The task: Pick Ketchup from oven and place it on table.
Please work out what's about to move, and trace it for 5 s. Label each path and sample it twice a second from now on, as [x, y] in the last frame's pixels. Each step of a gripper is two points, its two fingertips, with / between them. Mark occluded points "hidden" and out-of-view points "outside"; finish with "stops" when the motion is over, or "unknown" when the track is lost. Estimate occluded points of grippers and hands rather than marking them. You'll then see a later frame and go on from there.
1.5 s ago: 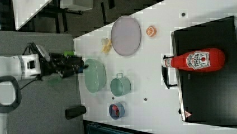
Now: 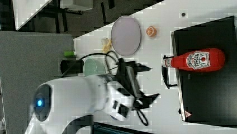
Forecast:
red plush ketchup bottle: [198, 60] [198, 60] [198, 61] [206, 65] [195, 64] [177, 63] [140, 62] [102, 62] [109, 66] [126, 72] [143, 77]
robot gripper: [151, 69]/[160, 94] [166, 59]/[174, 85] [181, 51]/[189, 76] [194, 58]/[195, 73] [186, 57]/[186, 71] [172, 55]/[172, 71] [136, 57]/[140, 70] [100, 60]/[108, 69] [105, 63]/[113, 73] [120, 67]/[128, 77] [135, 71]/[142, 82]

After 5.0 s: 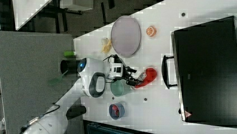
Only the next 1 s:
robot gripper: [137, 71]/[143, 82] [95, 68]/[104, 81] [53, 65]/[65, 81]

